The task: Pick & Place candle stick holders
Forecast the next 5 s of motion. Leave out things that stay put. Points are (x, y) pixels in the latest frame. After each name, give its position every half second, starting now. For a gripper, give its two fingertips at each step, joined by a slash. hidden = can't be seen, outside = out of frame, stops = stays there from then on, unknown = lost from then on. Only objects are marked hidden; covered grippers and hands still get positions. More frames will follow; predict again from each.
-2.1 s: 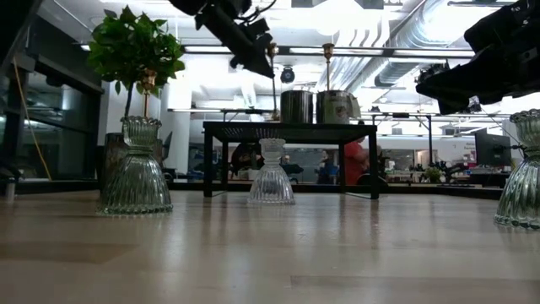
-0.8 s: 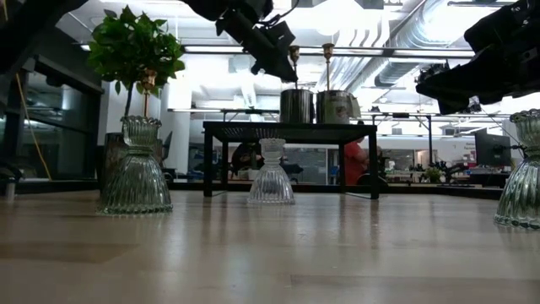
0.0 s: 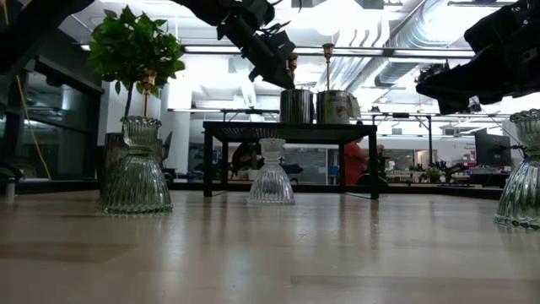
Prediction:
robot's left gripper: (290, 89)/(290, 89) (290, 90)/(290, 90) (291, 90)/(291, 90) (291, 91)/(291, 91) (290, 92)/(291, 92) (291, 92)/(291, 91) (285, 94)/(288, 93) (268, 82)/(270, 80) (246, 58)/(248, 56) (212, 46)/(215, 44) (163, 61)/(166, 59)

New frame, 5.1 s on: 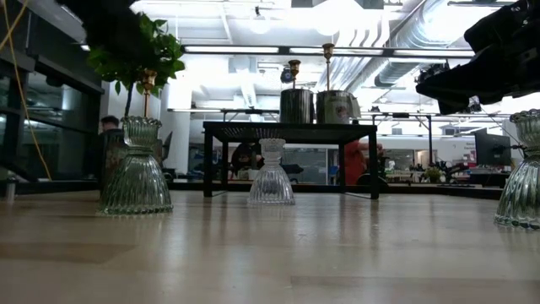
robot's left gripper: (156, 66)/(159, 65) (133, 103)/(140, 103) (121, 113)/(136, 116) (119, 114)/(135, 116) (136, 116)/(152, 119) (147, 121)/(163, 123) (148, 124)/(165, 124) (130, 116)/(149, 117) (134, 117)/(153, 118) (147, 118)/(161, 119) (155, 120)/(158, 120)

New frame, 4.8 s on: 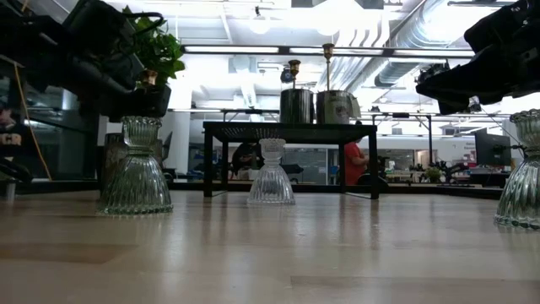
tall gold candlestick holder: (145, 135) (151, 128) (165, 94) (194, 57) (238, 56) (253, 71) (252, 80) stops
robot's left gripper: (152, 119)/(159, 119) (158, 121)/(159, 121) (175, 83)/(175, 83) (202, 36)/(203, 36) (244, 50)/(245, 50) (259, 68)/(260, 68) (257, 78)/(257, 78) (257, 80)/(257, 79) (257, 83)/(257, 83) stops

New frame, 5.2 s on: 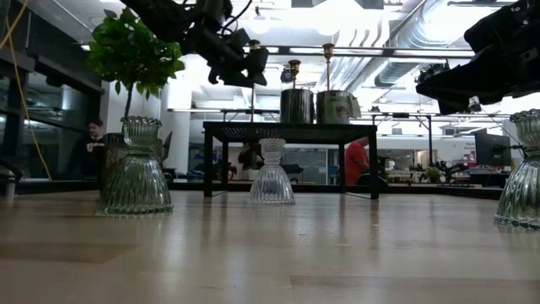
robot's left gripper: (252, 85)/(264, 84) (250, 81)/(264, 79) (235, 80)/(247, 77) (181, 104)/(195, 100) (136, 109)/(153, 104) (102, 126)/(125, 126) (96, 139)/(122, 142) (112, 145)/(127, 147) (107, 155)/(116, 156) (111, 157)/(116, 156) (117, 157)/(119, 157)

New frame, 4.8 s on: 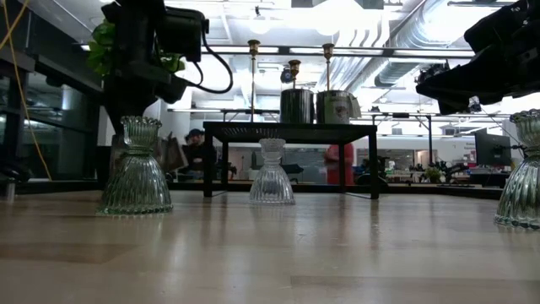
silver candle jar with tag: (138, 167) (139, 167) (140, 167) (142, 168) (145, 169) (162, 139) (178, 110) (197, 86) (223, 91) (235, 99) (241, 101)
robot's left gripper: (115, 157)/(117, 157) (123, 158)/(124, 158) (127, 158)/(127, 158) (134, 152)/(134, 152) (137, 148)/(137, 148) (140, 131)/(141, 131) (162, 93)/(162, 93) (188, 63)/(188, 63) (213, 74)/(213, 74) (223, 84)/(223, 84) (231, 86)/(231, 86)

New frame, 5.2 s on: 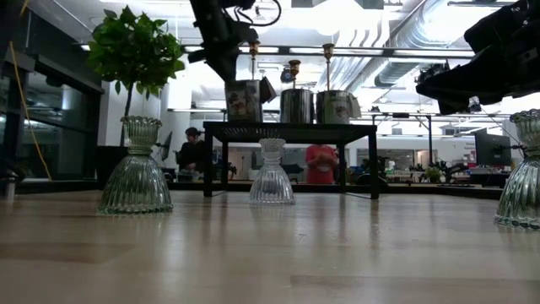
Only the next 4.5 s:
robot's left gripper: (231, 88)/(231, 88) (236, 94)/(236, 94) (237, 94)/(237, 94) (239, 93)/(239, 93) (239, 93)/(240, 93) (240, 89)/(244, 90) (242, 70)/(245, 70) (237, 78)/(237, 78) (242, 85)/(242, 85) (246, 104)/(246, 104)

